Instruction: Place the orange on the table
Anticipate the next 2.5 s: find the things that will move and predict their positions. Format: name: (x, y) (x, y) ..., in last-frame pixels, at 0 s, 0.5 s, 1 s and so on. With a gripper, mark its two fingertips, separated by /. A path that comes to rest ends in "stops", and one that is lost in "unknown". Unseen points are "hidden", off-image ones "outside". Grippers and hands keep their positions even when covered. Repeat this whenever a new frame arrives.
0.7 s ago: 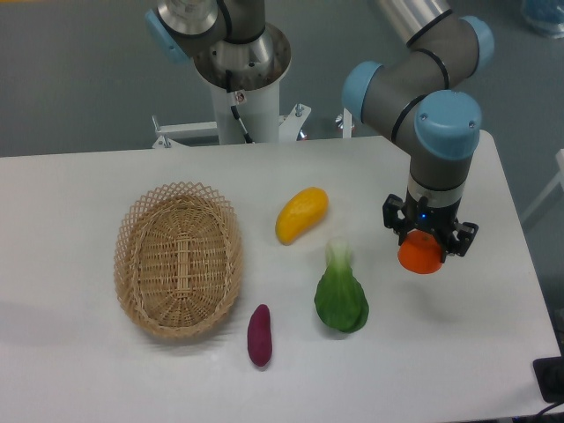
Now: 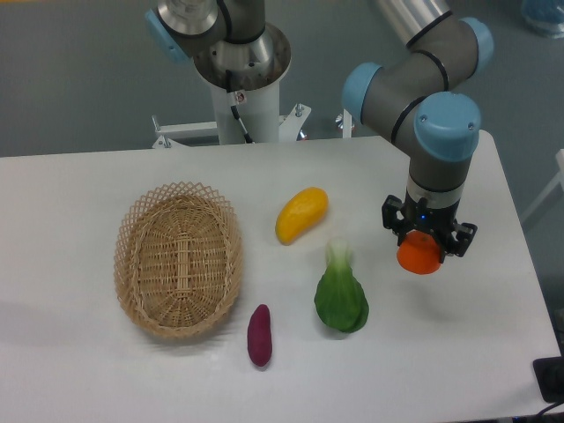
orange: (420, 252) (407, 248) (391, 242) (385, 247) stops
gripper: (438, 256)/(407, 244) (426, 253)/(395, 241) (405, 242)/(378, 226) (408, 240)/(369, 216) (436, 246)/(393, 224) (457, 257)/(411, 235)

